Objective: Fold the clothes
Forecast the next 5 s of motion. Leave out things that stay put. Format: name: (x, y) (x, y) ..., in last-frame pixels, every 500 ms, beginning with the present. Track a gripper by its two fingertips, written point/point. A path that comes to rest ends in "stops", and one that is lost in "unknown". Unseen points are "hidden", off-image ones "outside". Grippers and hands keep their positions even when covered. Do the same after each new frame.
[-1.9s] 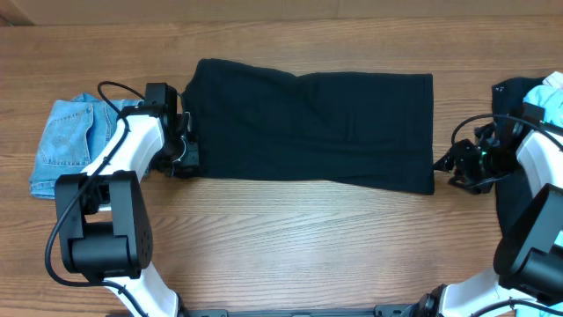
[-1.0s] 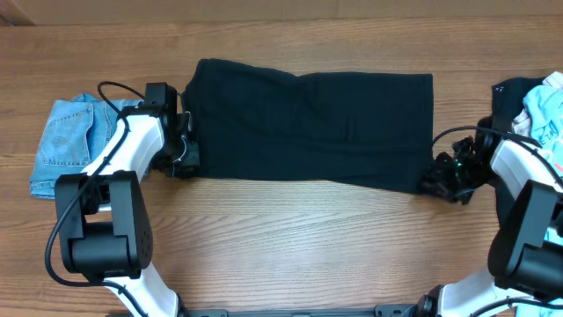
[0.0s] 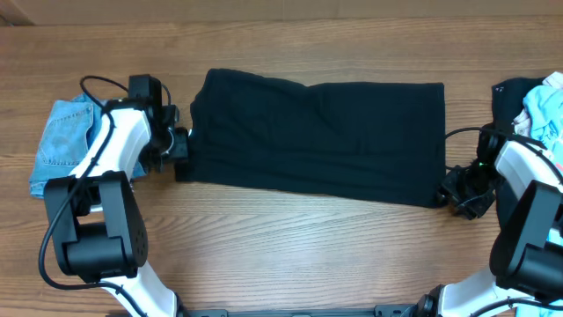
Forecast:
black garment: (315, 140) (315, 140) (315, 140) (315, 140) (317, 142) (318, 143) (318, 142) (315, 135) (310, 126) stops
robot's left gripper: (168, 160)/(185, 157) (175, 52)/(203, 53) (214, 72)/(233, 69) (227, 66)/(227, 66) (235, 129)/(239, 129) (222, 72)/(246, 73) (242, 93)/(243, 93) (241, 52)/(241, 52) (237, 30)/(237, 30) (239, 34)/(239, 34) (239, 35)/(239, 35)
robot's right gripper: (440, 201)/(456, 214) (447, 113)/(470, 131) (440, 111)/(461, 127) (440, 112)/(460, 128) (440, 113)/(460, 129) (440, 113)/(461, 129) (441, 113)/(461, 129) (443, 110)/(464, 126) (451, 97)/(471, 110) (417, 77)/(436, 85) (411, 84)/(434, 92)

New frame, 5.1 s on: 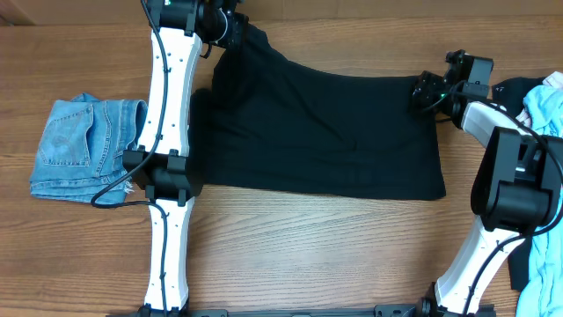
black garment: (310, 128) (310, 128) (311, 136) (311, 147) (309, 153) stops
robot's left gripper: (239, 35)/(239, 35) (239, 38)/(239, 38) (237, 51)/(237, 51) (236, 78)/(237, 78) (225, 141)/(229, 142) (221, 116)/(238, 117) (221, 125)/(235, 129) (223, 134)/(223, 134) (222, 147)/(231, 149) (251, 133)/(269, 140) (277, 160)/(278, 160)
robot's right gripper: (415, 83)/(438, 91) (406, 83)/(420, 88) (440, 83)/(440, 83) (436, 140)/(436, 140) (435, 157)/(443, 162) (429, 134)/(449, 146) stops

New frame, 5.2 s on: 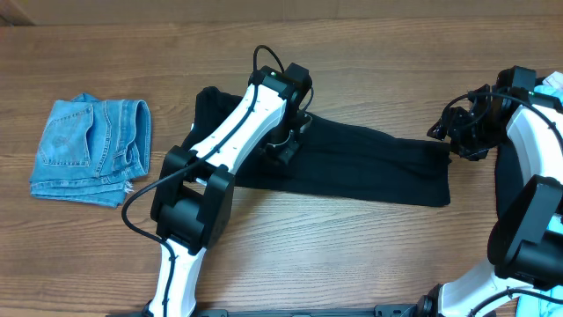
robot's left gripper: (272, 159)/(276, 162) (256, 146)/(266, 153) (267, 153)/(271, 156) (252, 132)/(271, 148) (265, 157)/(265, 157) (289, 174)/(296, 180) (195, 125)/(216, 127) (214, 129)/(222, 129) (215, 113)/(215, 113) (202, 110)/(222, 107) (202, 111)/(222, 108)
robot's right gripper: (428, 134)/(448, 147) (428, 134)/(448, 147) (428, 134)/(448, 147) (428, 134)/(447, 147) (428, 135)/(447, 147) (428, 135)/(447, 147) (428, 135)/(447, 147) (428, 134)/(447, 147) (429, 134)/(448, 146) (429, 143)/(449, 156) (425, 160)/(443, 174)

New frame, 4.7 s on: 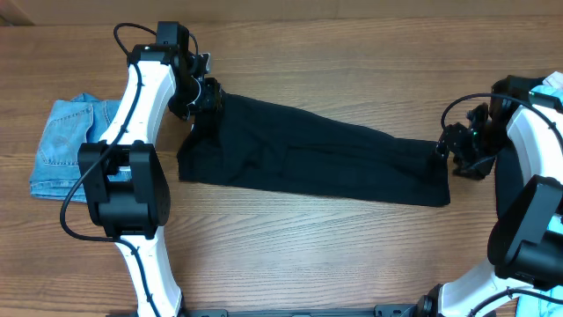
robot's right gripper: (430, 157)/(452, 172) (419, 164)/(427, 171) (437, 110)/(437, 110) (456, 153)/(475, 162) (435, 116)/(458, 142) (437, 132)/(442, 141) (441, 125)/(441, 125) (469, 147)/(475, 151) (433, 128)/(452, 151) (426, 126)/(426, 126) (450, 162)/(465, 173)

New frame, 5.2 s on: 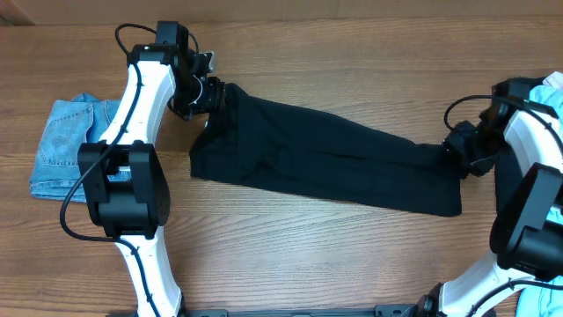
black garment: (318, 155) (318, 158) (317, 157) (308, 155) (300, 153) (298, 152) (326, 148) (320, 146) (306, 146) (302, 145) (302, 145)
robot's left gripper: (210, 110)/(231, 107) (237, 110)/(256, 112) (228, 120)/(228, 120) (205, 121)/(205, 121) (201, 129)/(206, 128) (190, 102)/(218, 97) (186, 85)/(214, 80) (186, 85)/(214, 80) (186, 87)/(214, 82) (186, 87)/(214, 82) (187, 99)/(215, 94)
robot's right gripper: (438, 148)/(457, 163) (427, 144)/(439, 153) (438, 158)/(444, 163) (440, 169)/(442, 171) (446, 155)/(466, 174) (427, 165)/(441, 177) (440, 156)/(441, 156) (420, 128)/(421, 128) (324, 137)/(325, 137) (315, 134)/(330, 137) (304, 134)/(312, 135)

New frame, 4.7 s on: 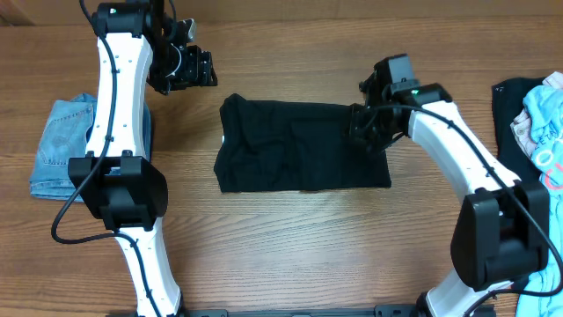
black garment: (302, 145) (302, 145) (303, 146) (300, 149) (285, 153) (261, 136) (238, 119) (249, 121) (261, 123) stops
robot's left gripper: (186, 88)/(215, 82) (191, 119)/(218, 114) (217, 144)/(246, 136) (254, 143)/(268, 141) (227, 141)/(228, 141) (220, 99)/(223, 100) (252, 107)/(271, 112) (285, 112)/(302, 115) (230, 79)/(230, 79) (272, 123)/(272, 123) (262, 110)/(262, 110)
robot's right gripper: (342, 136)/(345, 137) (294, 117)/(302, 118) (357, 97)/(375, 99) (371, 101)/(389, 105) (376, 101)/(394, 104) (377, 103)/(395, 106) (377, 109)/(394, 113) stops

